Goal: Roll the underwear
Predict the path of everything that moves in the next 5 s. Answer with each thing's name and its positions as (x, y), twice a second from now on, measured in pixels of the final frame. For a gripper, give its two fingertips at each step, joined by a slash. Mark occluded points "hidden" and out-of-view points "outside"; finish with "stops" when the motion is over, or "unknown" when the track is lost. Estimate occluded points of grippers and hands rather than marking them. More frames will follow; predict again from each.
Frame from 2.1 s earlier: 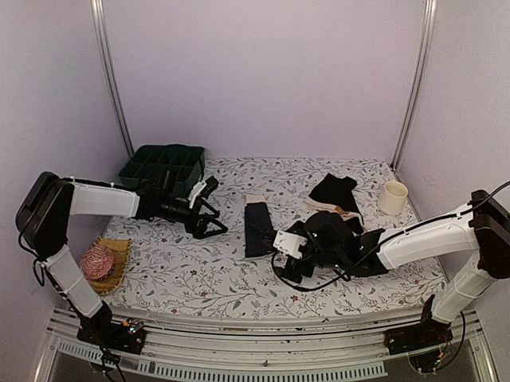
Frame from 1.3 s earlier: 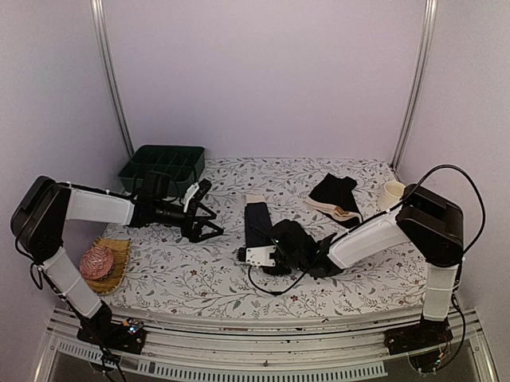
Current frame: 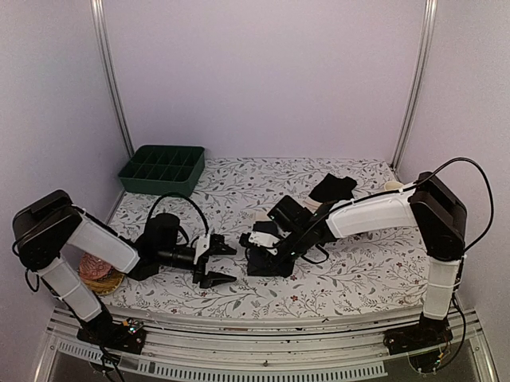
navy underwear with beige waistband: (268, 247) (267, 249) (267, 249) (267, 249) (267, 249) (268, 247) (267, 238) stops
robot's left gripper: (236, 253)/(236, 279) (243, 265)/(243, 293) (250, 262)/(251, 286) (252, 269)/(252, 281) (253, 274)/(253, 276) (255, 269)/(255, 270) (255, 258)/(255, 259) (256, 256)/(256, 256) stops
robot's right gripper: (263, 273)/(263, 272) (262, 275)/(262, 275) (261, 277)/(261, 277) (262, 277)/(262, 277) (262, 278)/(263, 276) (275, 265)/(282, 250) (275, 286)/(278, 264) (266, 285)/(266, 268) (265, 275)/(266, 258) (264, 266)/(265, 255) (263, 262)/(263, 260)

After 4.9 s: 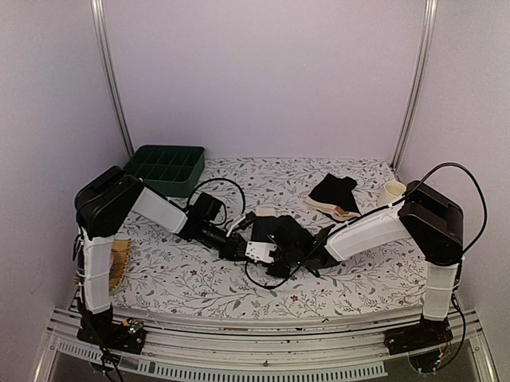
navy underwear with beige waistband: (265, 237) (264, 241) (265, 256) (266, 256) (266, 255) (267, 255) (270, 255) (271, 251) (271, 245) stops
robot's left gripper: (254, 255)/(255, 257) (238, 235)/(240, 246) (236, 253)/(234, 273) (244, 271)/(241, 293) (252, 272)/(250, 291) (255, 270)/(254, 281) (257, 275)/(257, 276) (260, 273)/(260, 274) (262, 266)/(262, 266) (258, 262)/(258, 263) (257, 262)/(257, 263)
robot's right gripper: (263, 262)/(264, 259) (261, 266)/(262, 264) (262, 283)/(262, 282) (261, 281)/(262, 280) (261, 281)/(261, 280) (261, 281)/(261, 280) (264, 279)/(266, 275) (285, 277)/(289, 266) (278, 283)/(280, 268) (273, 282)/(274, 268) (272, 276)/(274, 260)

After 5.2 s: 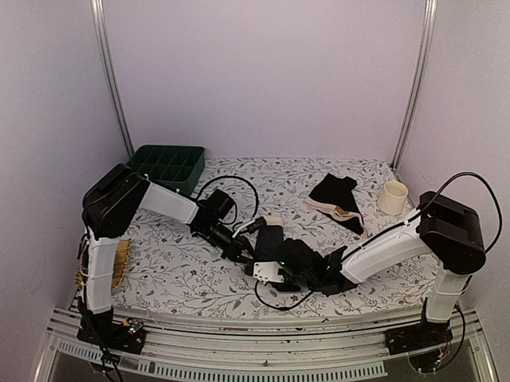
navy underwear with beige waistband: (270, 243) (270, 243) (268, 243) (265, 247) (263, 253) (262, 258) (262, 259) (263, 260) (268, 261) (273, 261) (275, 262)
robot's left gripper: (257, 262)/(257, 263) (257, 262)/(257, 263) (253, 259)/(253, 263) (235, 241)/(235, 255) (237, 265)/(235, 283) (244, 272)/(241, 288) (248, 272)/(246, 289) (253, 272)/(251, 284) (256, 274)/(255, 278) (261, 278)/(260, 281) (263, 276)/(262, 279)
robot's right gripper: (272, 274)/(273, 258) (270, 267)/(271, 257) (268, 265)/(269, 264) (261, 270)/(261, 269) (260, 275)/(261, 274) (260, 281)/(261, 280) (261, 282)/(261, 281) (261, 283)/(262, 283) (264, 284)/(265, 283) (281, 275)/(284, 264) (292, 287)/(297, 269)

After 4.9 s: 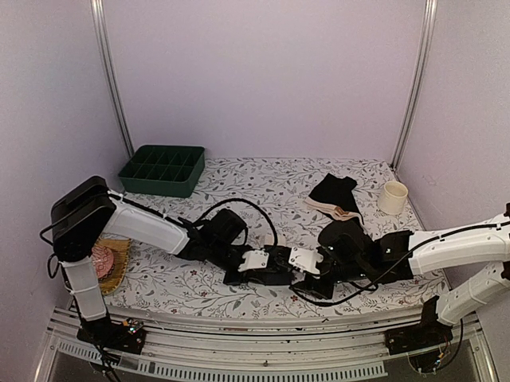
navy underwear with beige waistband: (275, 263) (273, 258) (273, 256) (273, 256) (270, 256) (266, 261) (265, 266) (265, 268) (265, 269) (270, 267) (270, 273)
robot's left gripper: (263, 278)/(262, 280) (263, 273)/(263, 275) (263, 273)/(262, 275) (262, 273)/(262, 275) (257, 269)/(256, 276) (243, 253)/(242, 268) (239, 272)/(235, 290) (248, 272)/(244, 290) (252, 273)/(250, 285) (258, 279)/(258, 281) (259, 288)/(258, 290)
robot's right gripper: (291, 288)/(295, 270) (282, 287)/(285, 268) (274, 288)/(275, 272) (273, 281)/(274, 271) (272, 277)/(273, 270) (266, 282)/(268, 276) (262, 286)/(264, 282) (263, 289)/(265, 285) (263, 288)/(265, 284) (270, 286)/(272, 281) (285, 277)/(289, 264)

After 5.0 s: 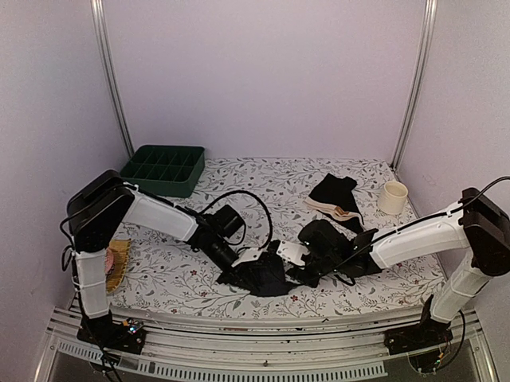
navy underwear with beige waistband: (270, 274) (265, 255) (264, 252) (263, 251) (262, 253) (260, 265) (259, 271) (262, 268) (264, 267) (274, 264) (281, 265)
robot's left gripper: (258, 288)/(258, 289) (254, 269)/(254, 270) (256, 267)/(256, 267) (253, 267)/(253, 268) (251, 264)/(250, 269) (238, 236)/(235, 254) (231, 264)/(225, 284) (247, 268)/(241, 289) (256, 269)/(252, 283) (260, 276)/(260, 278) (270, 278)/(269, 280)
robot's right gripper: (286, 276)/(290, 263) (275, 288)/(278, 271) (270, 283)/(270, 266) (271, 274)/(271, 262) (268, 272)/(268, 269) (267, 290)/(268, 287) (264, 286)/(266, 284) (264, 286)/(265, 284) (264, 286)/(265, 284) (274, 283)/(280, 275) (292, 293)/(298, 273)

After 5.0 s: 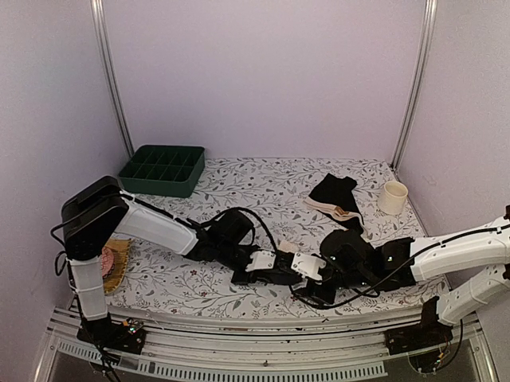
robot's left gripper: (271, 278)/(270, 280) (274, 277)/(274, 279) (275, 278)/(275, 279) (275, 278)/(274, 279) (274, 276)/(273, 280) (247, 261)/(245, 276) (240, 269)/(236, 288) (258, 271)/(254, 289) (265, 270)/(261, 286) (266, 272)/(265, 277) (273, 277)/(273, 280)
robot's right gripper: (292, 295)/(298, 274) (288, 300)/(290, 280) (287, 289)/(288, 273) (287, 282)/(288, 272) (286, 278)/(286, 274) (283, 281)/(284, 276) (277, 281)/(278, 278) (275, 281)/(276, 279) (274, 283)/(275, 281) (274, 283)/(275, 281) (292, 279)/(297, 266)

